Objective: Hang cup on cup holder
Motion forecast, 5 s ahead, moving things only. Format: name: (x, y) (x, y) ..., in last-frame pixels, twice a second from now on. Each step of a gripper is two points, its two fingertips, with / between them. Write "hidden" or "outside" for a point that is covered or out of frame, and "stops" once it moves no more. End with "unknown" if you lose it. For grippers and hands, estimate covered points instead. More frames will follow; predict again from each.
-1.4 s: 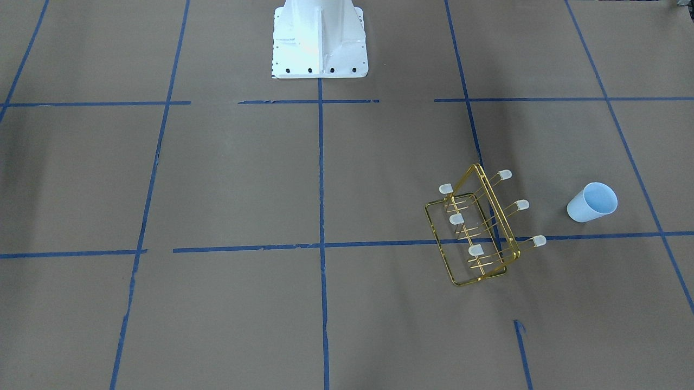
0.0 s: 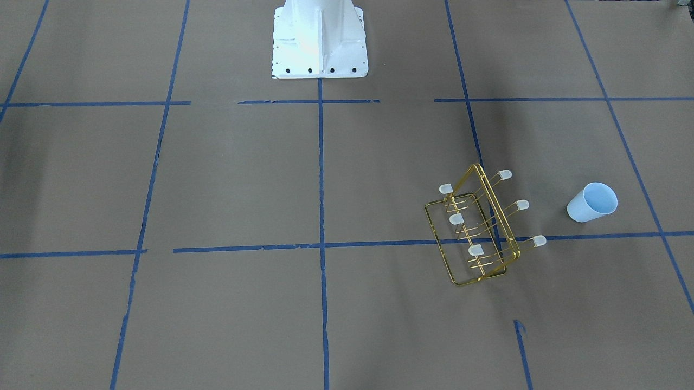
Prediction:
robot's left gripper: outside outside outside outside outside outside/(673, 163) outside/(646, 160) (678, 160)/(630, 155) (657, 154)/(614, 149) (645, 152)/(605, 150) (638, 159)/(602, 161)

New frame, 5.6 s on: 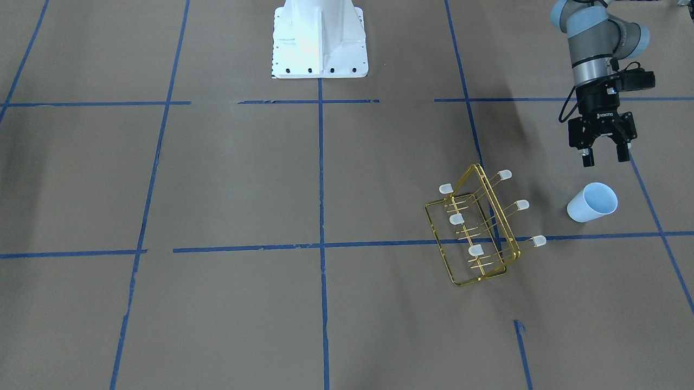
robot's left gripper: (624, 162)/(591, 167) (617, 163)/(581, 168) (604, 164)/(568, 169) (600, 168)/(566, 173) (599, 175)/(566, 180) (603, 185)/(571, 192) (603, 197)/(571, 204) (605, 204)/(573, 212) (612, 211)/(580, 220) stops

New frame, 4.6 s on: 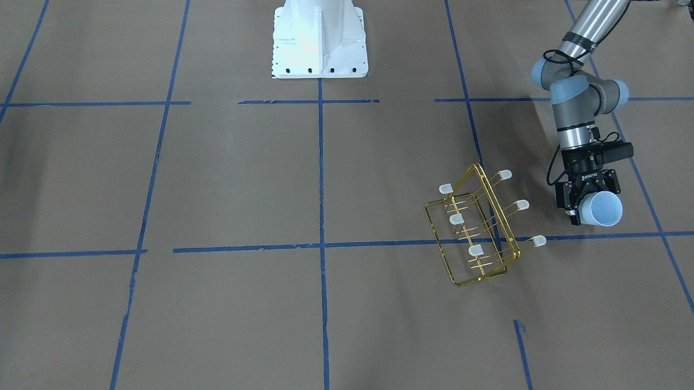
light blue cup: (600, 209) (598, 208) (596, 207) (595, 204) (600, 192) (605, 180) (610, 173) (615, 166) (627, 158) (635, 145) (607, 134)
robot's left gripper: (610, 216)/(579, 225) (609, 215)/(577, 224) (602, 217)/(575, 225) (594, 218)/(571, 223) (596, 207)/(567, 210) (616, 199)/(580, 201) (622, 197)/(584, 199) (637, 187)/(598, 191) (668, 174)/(631, 184) (679, 145)/(655, 164) (636, 128)/(632, 144)

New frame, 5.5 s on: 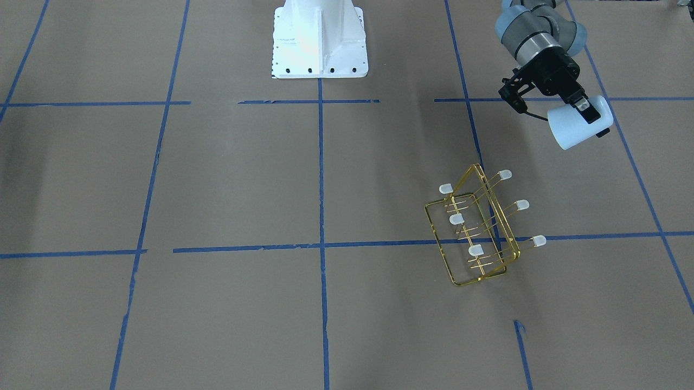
light blue cup: (579, 122) (561, 132) (542, 142) (526, 151) (523, 156) (519, 162) (515, 167) (510, 171) (508, 173) (505, 175) (503, 177)
robot's left gripper: (596, 121)/(605, 133) (567, 129)/(581, 139) (547, 143)/(562, 151) (536, 152)/(552, 159) (538, 155)/(554, 162) (529, 163)/(546, 170) (523, 170)/(539, 176) (518, 174)/(535, 179) (516, 177)/(533, 182) (516, 176)/(532, 183) (511, 172)/(533, 181)

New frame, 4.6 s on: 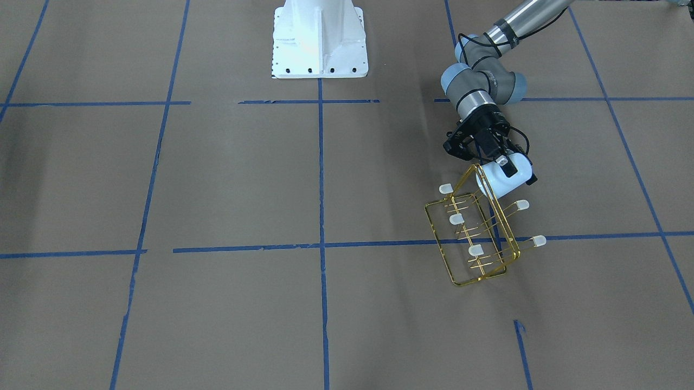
robot's left gripper: (515, 176)/(533, 182) (512, 172)/(534, 181) (532, 163)/(551, 174) (573, 135)/(583, 154) (604, 119)/(585, 151) (604, 128)/(554, 150) (584, 132)/(538, 125) (565, 147)/(524, 130) (585, 166)/(543, 147) (595, 167)/(557, 152) (660, 174)/(617, 164)

